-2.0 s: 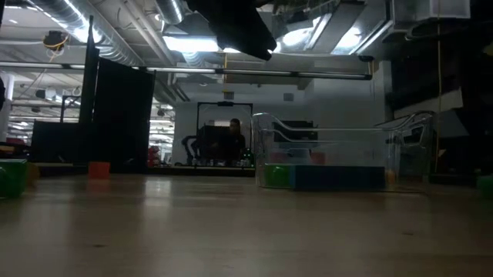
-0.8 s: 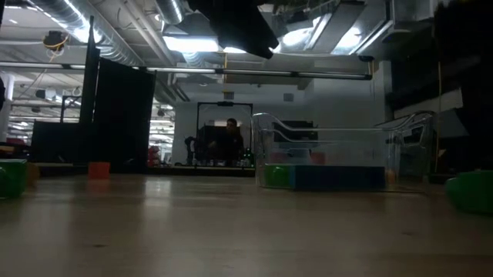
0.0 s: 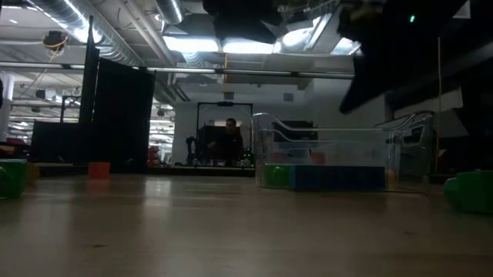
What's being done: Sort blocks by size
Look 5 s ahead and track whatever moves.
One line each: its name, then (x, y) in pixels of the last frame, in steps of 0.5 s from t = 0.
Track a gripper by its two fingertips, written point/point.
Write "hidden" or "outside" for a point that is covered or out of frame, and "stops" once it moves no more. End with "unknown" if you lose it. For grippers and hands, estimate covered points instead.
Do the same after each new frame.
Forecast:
clear plastic bin: (342, 155) (351, 155) (373, 155) stops
long blue block: (337, 178) (345, 178) (365, 178) stops
green toy block: (279, 175) (286, 176) (304, 176) stops
robot's left gripper: (275, 40)/(280, 25) (275, 35)/(280, 17) (282, 31)/(290, 11) (367, 38)/(388, 2) (408, 111)/(445, 93) (457, 127)/outside (438, 175)/(491, 187) (412, 193)/(456, 200) (407, 189)/(449, 187) (414, 191)/(437, 188) (418, 191)/(433, 189)
robot's right gripper: (342, 111)/(342, 111) (392, 140)/(392, 140) (416, 135)/(416, 135) (388, 104)/(388, 104) (374, 70)/(374, 70) (379, 54)/(379, 55) (386, 47)/(386, 47) (386, 47)/(386, 47) (384, 46)/(384, 46) (382, 45)/(382, 45) (386, 44)/(386, 44)

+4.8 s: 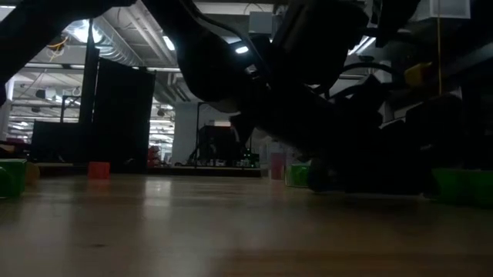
long green toy block: (468, 187) (468, 187) (468, 187) (468, 187) (468, 187) (467, 177) (457, 141) (416, 134) (375, 127) (374, 138) (399, 161)
robot's left gripper: (420, 191)/(436, 190) (420, 190)/(435, 189) (420, 191)/(435, 190) (420, 191)/(435, 190) (420, 191)/(435, 190) (431, 191)/(432, 191) (449, 131)/(449, 131) (384, 64)/(384, 64) (330, 115)/(330, 115) (322, 107)/(331, 105) (200, 58)/(202, 47)
robot's right gripper: (382, 45)/(382, 45) (447, 35)/(446, 35) outside outside outside outside outside outside outside outside outside

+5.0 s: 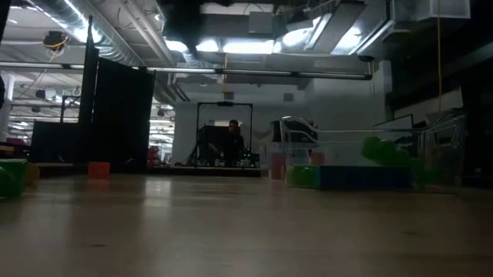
long green toy block: (9, 178) (9, 178) (9, 178) (9, 178) (9, 178) (8, 179) (6, 180) (51, 163) (163, 118) (276, 72) (301, 107)
robot's left gripper: (200, 58)/(202, 47) (94, 43)/(83, 31) (47, 72)/(38, 55) (22, 149)/(13, 137) (3, 174)/outside outside outside outside (164, 89)/(164, 89) (278, 35)/(278, 35) (320, 82)/(322, 80)
robot's right gripper: outside outside outside outside outside outside outside outside outside outside/(486, 18) outside/(485, 21)

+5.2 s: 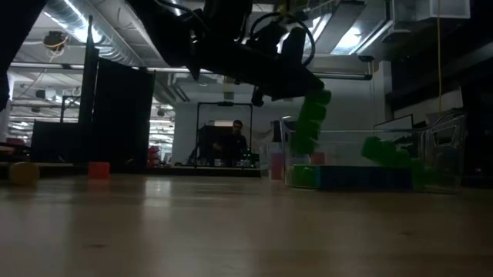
long green toy block: (310, 121) (317, 132) (325, 159) stops
yellow cylinder block: (24, 174) (24, 174) (24, 174) (24, 174) (24, 174) (24, 174) (24, 174) (24, 174) (23, 174) (19, 175) (127, 134)
robot's left gripper: (318, 91)/(324, 87) (311, 82)/(318, 75) (279, 93)/(285, 87) (129, 97)/(138, 93) (84, 94)/(72, 91) (42, 128)/(22, 127) (40, 136)/(20, 136) (35, 151)/(13, 152) (40, 177)/(16, 178) (24, 181)/(3, 182) (136, 169)/(127, 161)

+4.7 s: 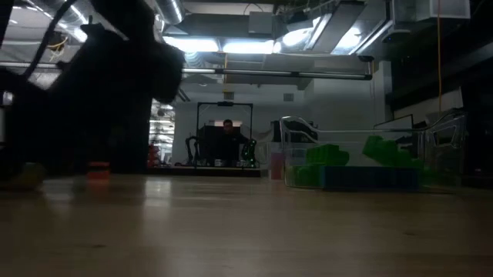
yellow cylinder block: (21, 176) (198, 106) (297, 82) hidden hidden hidden hidden hidden hidden hidden hidden
small red-orange cube: (99, 170) (99, 170) (99, 170) (99, 170) (99, 170) (99, 170) (99, 170) (102, 170) (204, 136) (259, 46) (263, 29)
robot's left gripper: (25, 184)/(6, 182) (215, 127)/(211, 116) (307, 68)/(312, 67) (298, 116)/(308, 114) (204, 114)/(216, 110) (106, 132)/(119, 137) (99, 164)/(113, 169) (102, 178)/(108, 179) (205, 147)/(210, 141) (268, 50)/(268, 41) (277, 26)/(276, 15)
robot's right gripper: outside/(485, 22) outside/(485, 22) outside/(485, 22) outside/(485, 22) outside/(485, 22) outside/(483, 21) outside/(486, 21) outside/(486, 21) outside/(483, 21) outside/(395, 2) (319, 29)/(323, 29)

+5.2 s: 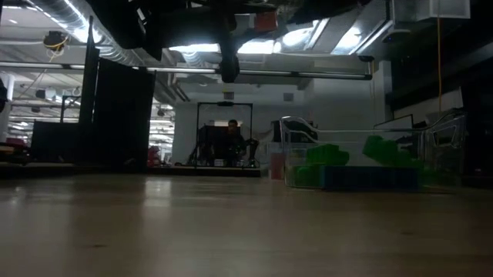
small red-orange cube: (265, 22) (263, 12) (260, 2) (265, 2) (268, 1) (272, 2) hidden hidden hidden hidden hidden
robot's left gripper: (277, 25)/(277, 13) (278, 15)/(276, 2) (279, 0)/outside outside outside (261, 13)/outside (236, 64)/(231, 43) (191, 99)/(191, 85) (158, 92)/(154, 75) (148, 107)/(142, 92) (152, 104)/(145, 90)
robot's right gripper: (297, 17)/(299, 20) (284, 5)/(287, 11) (260, 1)/(262, 1) outside outside outside (292, 58)/(296, 54) (332, 112)/(333, 107) (338, 123)/(341, 118) (340, 88)/(342, 91) (356, 72)/(357, 81)

